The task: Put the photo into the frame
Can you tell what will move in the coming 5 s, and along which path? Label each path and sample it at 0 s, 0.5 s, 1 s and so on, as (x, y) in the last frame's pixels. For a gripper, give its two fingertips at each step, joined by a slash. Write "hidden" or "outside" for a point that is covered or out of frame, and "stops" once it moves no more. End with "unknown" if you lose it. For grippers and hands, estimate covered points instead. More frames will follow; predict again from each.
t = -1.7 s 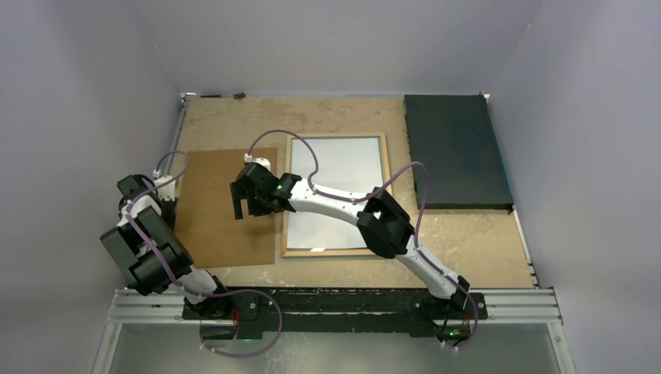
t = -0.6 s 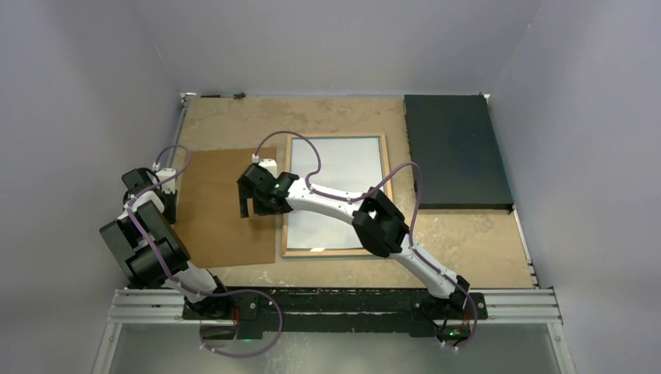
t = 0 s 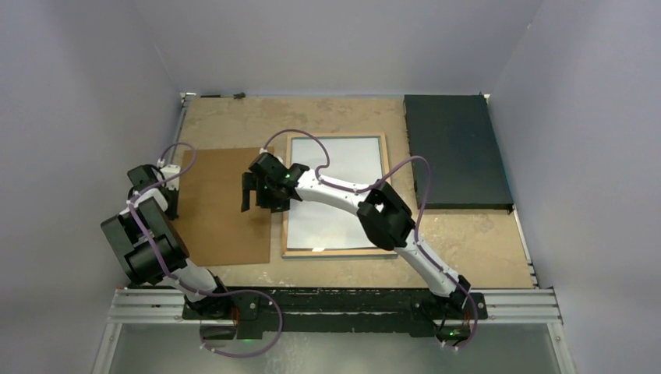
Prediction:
brown backing board: (224, 205) (231, 203) (239, 201) (250, 201) (253, 202) (253, 202) (253, 202) (253, 202) (252, 201) (248, 199) (243, 198)
robot's left gripper: (168, 216)/(171, 216) (175, 213)/(177, 214) (189, 209)/(190, 209) (201, 207)/(202, 207) stops
robot's right gripper: (243, 210)/(270, 211) (243, 204)/(269, 209) (257, 204)/(282, 211) (273, 201)/(297, 210) (277, 202)/(300, 211) (279, 203)/(298, 210) (285, 209)/(304, 215) (282, 204)/(300, 209) (284, 204)/(297, 208) (279, 196)/(290, 199) (276, 199)/(283, 201)

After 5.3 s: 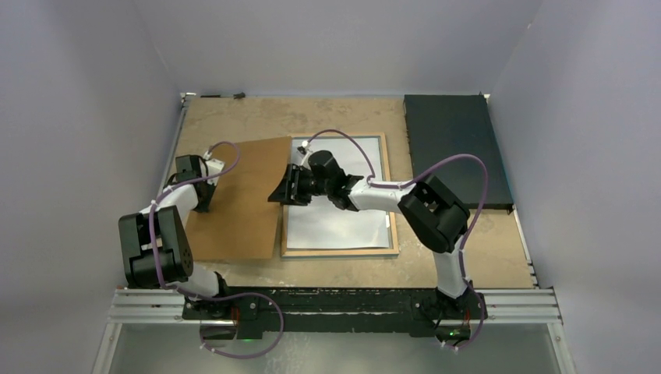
brown backing board: (239, 198) (234, 198) (239, 198) (253, 196) (261, 195) (261, 195) (261, 195) (261, 194) (261, 193) (238, 161) (248, 117)
robot's left gripper: (201, 208)/(202, 208) (201, 207)/(202, 207) (205, 204)/(206, 205) (232, 197)/(233, 198) (231, 191)/(237, 195) (196, 201)/(203, 205) (202, 200)/(206, 202) (212, 199)/(214, 200) (213, 199)/(215, 200) (203, 131)/(229, 152) (203, 140)/(226, 175)
robot's right gripper: (268, 200)/(278, 203) (265, 198)/(272, 202) (267, 199)/(272, 202) (294, 193)/(299, 198) (298, 197)/(303, 202) (298, 196)/(303, 201) (296, 195)/(302, 200) (294, 193)/(301, 200) (289, 200)/(290, 200) (270, 169)/(270, 169) (275, 118)/(275, 118)

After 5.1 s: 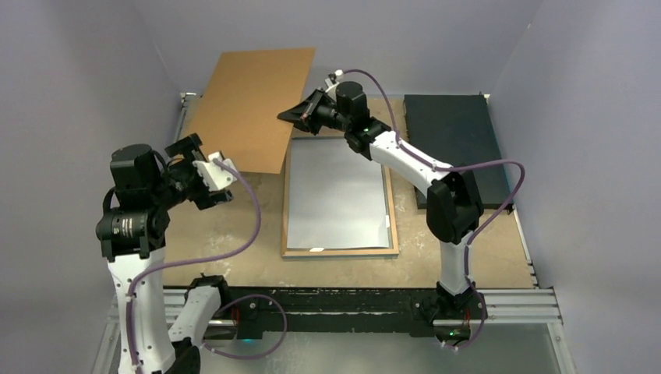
brown backing board: (250, 111) (250, 121) (255, 127) (260, 126) (261, 131) (260, 139) (260, 144) (256, 155) (256, 135) (261, 146) (262, 150)
robot's left gripper: (203, 143)/(224, 179) (214, 167)/(222, 193) (217, 168)/(218, 174) (217, 167)/(217, 169) (214, 165)/(215, 167) (217, 172)/(217, 174) (220, 171)/(220, 172) (215, 162)/(216, 163) (212, 149)/(212, 151) (216, 154)/(216, 156) (218, 157)/(219, 159)
robot's right gripper: (278, 117)/(278, 117) (283, 126)/(283, 126) (288, 136)/(288, 136) (291, 140)/(291, 140) (289, 146)/(293, 150) (293, 160)/(300, 165) (303, 171)/(312, 175) (314, 179)/(322, 177) (327, 172)/(338, 155) (332, 168)/(342, 140) (313, 174)/(319, 152)

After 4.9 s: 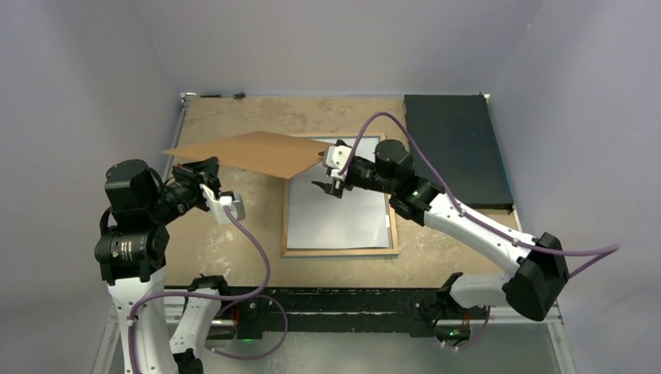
brown backing board: (261, 152) (263, 144) (269, 151) (282, 159) (301, 172) (309, 160) (312, 141) (317, 128) (319, 118) (311, 124) (305, 131)
robot's left gripper: (218, 157)/(218, 159) (218, 154)/(218, 155) (192, 104)/(213, 127) (126, 62)/(175, 79) (136, 88)/(174, 97) (158, 127)/(175, 129) (209, 147)/(224, 149) (224, 135)/(247, 144) (223, 122)/(244, 131) (190, 117)/(226, 131) (216, 119)/(245, 148)
robot's right gripper: (313, 180)/(319, 154) (315, 151)/(318, 146) (312, 164)/(312, 164) (306, 148)/(306, 148) (332, 142)/(332, 142) (353, 119)/(353, 119) (362, 114)/(362, 114) (369, 106)/(369, 106) (379, 99)/(379, 99) (373, 103)/(373, 103) (364, 105)/(364, 105)

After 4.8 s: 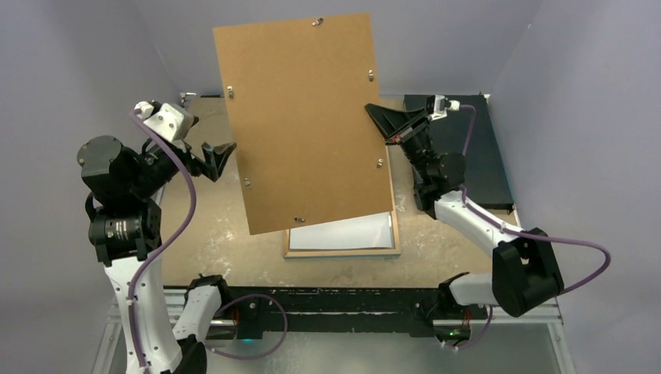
brown backing board: (307, 128) (304, 135) (325, 160) (335, 164) (344, 171) (345, 173) (346, 178) (346, 182) stops
robot's left gripper: (199, 116)/(234, 140) (221, 128)/(248, 151) (218, 134)/(247, 156) (215, 147)/(242, 160) (213, 158)/(238, 168) (213, 162)/(238, 171) (215, 164)/(239, 173) (215, 164)/(238, 173) (215, 166)/(238, 175) stops
robot's right gripper: (367, 104)/(367, 104) (362, 108)/(362, 108) (371, 135)/(371, 135) (389, 142)/(389, 142) (387, 152)/(387, 152) (386, 154)/(386, 154) (385, 158)/(385, 158) (384, 162)/(384, 162) (384, 164)/(384, 164) stops

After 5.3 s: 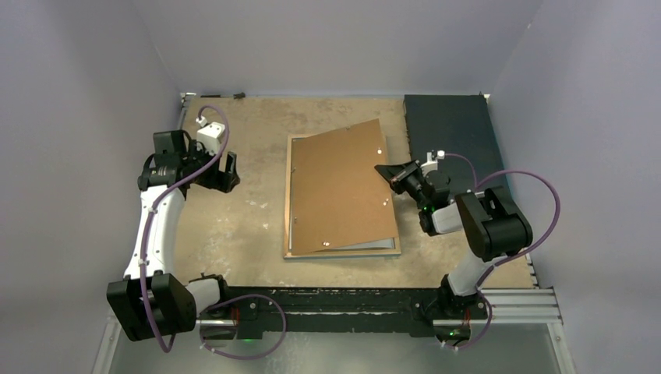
robot's left gripper: (216, 171)/(239, 179) (216, 171)/(239, 180) (216, 171)/(239, 180) (233, 182)/(254, 193) (245, 189)/(264, 199) (244, 186)/(263, 197) (246, 185)/(265, 196) (260, 196)/(274, 206) (264, 199)/(274, 207) stops
robot's right gripper: (376, 166)/(376, 166) (376, 164)/(376, 164) (376, 162)/(376, 162) (373, 163)/(373, 163) (375, 169)/(377, 171) (374, 166)/(377, 168) (368, 167)/(371, 169) (369, 165)/(371, 166) (368, 166)/(371, 167) (366, 174)/(374, 177) (352, 175)/(378, 179)

